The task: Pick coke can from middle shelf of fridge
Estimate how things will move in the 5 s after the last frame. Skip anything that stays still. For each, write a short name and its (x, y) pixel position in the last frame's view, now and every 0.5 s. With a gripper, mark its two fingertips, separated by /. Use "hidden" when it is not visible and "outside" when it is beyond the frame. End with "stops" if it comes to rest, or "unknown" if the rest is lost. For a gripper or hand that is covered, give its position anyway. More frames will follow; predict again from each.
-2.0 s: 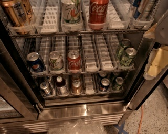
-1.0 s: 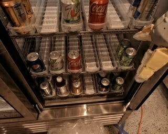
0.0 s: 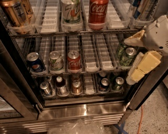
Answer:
robot gripper with yellow fingers: (124, 42)/(129, 83) (118, 49)/(124, 92) (112, 56)/(120, 101) (107, 61)/(117, 107) (107, 60)/(116, 106) (102, 63)/(104, 107) (97, 66)/(97, 108) (99, 68)/(94, 107) (101, 69)/(89, 106) (104, 70)/(85, 104) (108, 70)/(83, 100)

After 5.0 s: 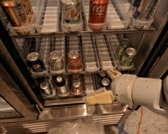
robot gripper with yellow fingers: (108, 70)/(83, 100) (109, 68)/(84, 97) (112, 68)/(83, 93) (113, 68)/(82, 90) (114, 67)/(82, 88) (115, 66)/(81, 86) (115, 66)/(81, 86) (114, 65)/(78, 83) (113, 63)/(76, 80) (106, 62)/(70, 79) (104, 62)/(69, 79)

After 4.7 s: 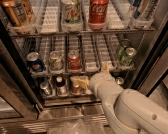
robot gripper with yellow fingers: (106, 62)/(71, 78) (103, 62)/(69, 79) (101, 63)/(67, 80) (97, 58)/(64, 76) (93, 57)/(64, 72) (90, 57)/(65, 70) (88, 57)/(63, 70) (87, 56)/(60, 70) (86, 55)/(59, 68) (85, 54)/(59, 66) (82, 54)/(61, 64)

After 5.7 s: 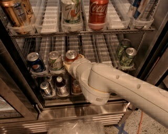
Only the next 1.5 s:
robot gripper with yellow fingers: (79, 55)/(64, 62) (79, 54)/(63, 62) (81, 54)/(64, 62) (82, 54)/(66, 62)

